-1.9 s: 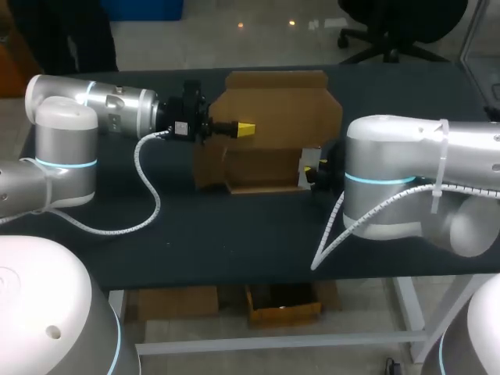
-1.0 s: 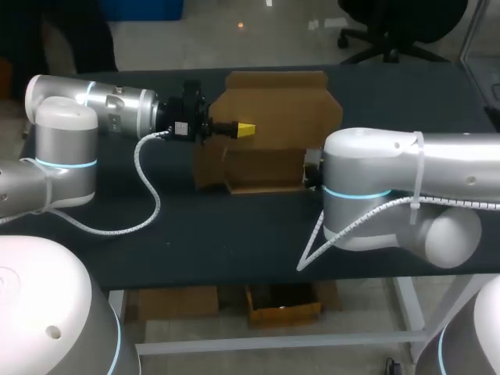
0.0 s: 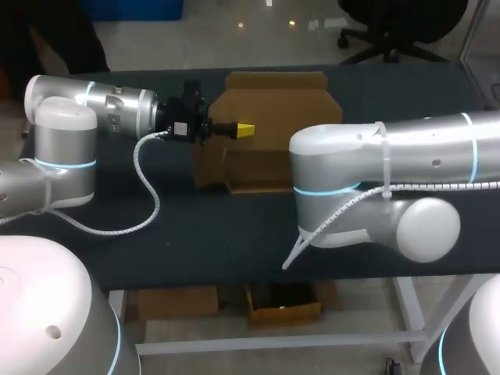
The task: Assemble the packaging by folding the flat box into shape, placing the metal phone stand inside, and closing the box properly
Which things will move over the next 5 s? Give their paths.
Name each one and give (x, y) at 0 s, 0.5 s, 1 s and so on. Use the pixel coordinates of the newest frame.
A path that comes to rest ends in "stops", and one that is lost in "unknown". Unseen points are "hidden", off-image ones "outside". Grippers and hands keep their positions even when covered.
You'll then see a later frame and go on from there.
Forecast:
brown cardboard mailer box: (269, 132) (269, 133) (270, 135) (274, 137) (285, 140) (299, 149) (310, 140) (316, 133) (322, 121) (324, 108) (315, 105)
robot's left gripper: (248, 128) (247, 128) (247, 129) (247, 128) (237, 128) (217, 133) (209, 140) (203, 136) (208, 136) (201, 139) (194, 137)
robot's right gripper: (316, 166) (316, 165) (317, 165) (318, 165) (328, 160) (334, 155) (332, 148) (334, 147) (347, 145) (352, 142) (353, 147)

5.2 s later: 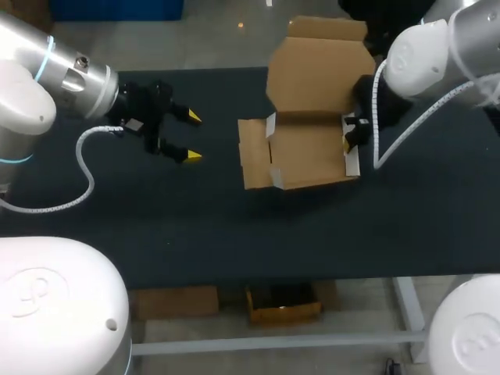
brown cardboard mailer box: (312, 105) (309, 102) (299, 107) (294, 114) (291, 119) (280, 129) (281, 144) (282, 151) (281, 158) (280, 161) (280, 162)
robot's left gripper: (194, 136) (193, 137) (189, 137) (183, 135) stops
robot's right gripper: (352, 147) (353, 147) (351, 156) (352, 164) (346, 164) (335, 170) (337, 182) (338, 185) (339, 189) stops

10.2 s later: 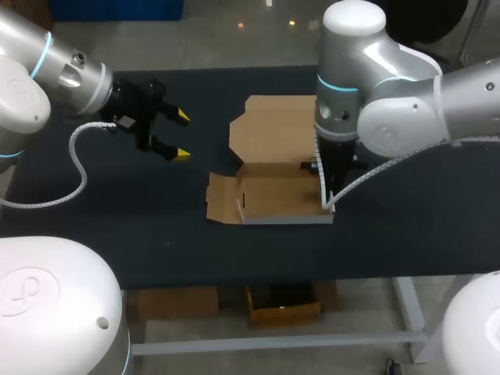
robot's left gripper: (183, 135) (183, 135) (183, 135) (187, 141) (184, 153) (190, 167) (189, 166) (191, 174) (198, 183) (205, 190) (214, 190)

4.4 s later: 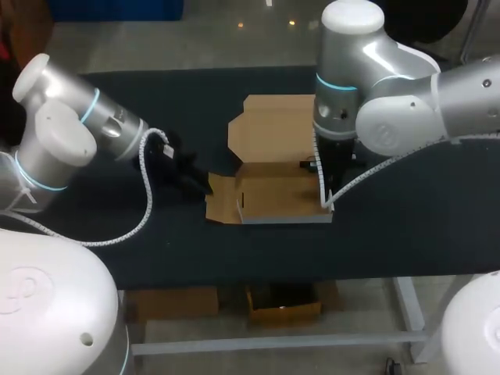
robot's left gripper: (204, 189) (212, 191) (220, 186) (228, 179) (234, 177) (239, 176) (227, 173) (196, 176) (195, 187) (207, 193) (218, 190)

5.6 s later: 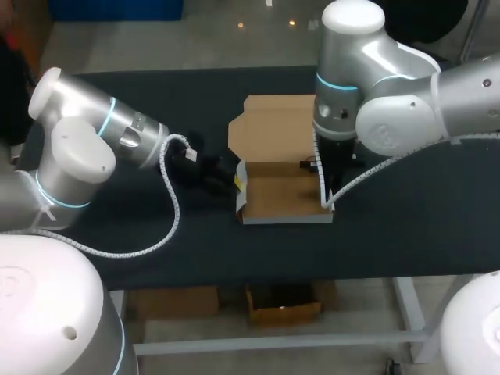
robot's left gripper: (232, 188) (239, 187) (242, 188) (245, 187) (244, 187) (244, 190) (243, 191) (242, 191) (240, 192) stops
robot's right gripper: (332, 193) (332, 193) (332, 193) (332, 193) (332, 193) (332, 193) (332, 193) (332, 193) (332, 193) (333, 188) (343, 177)

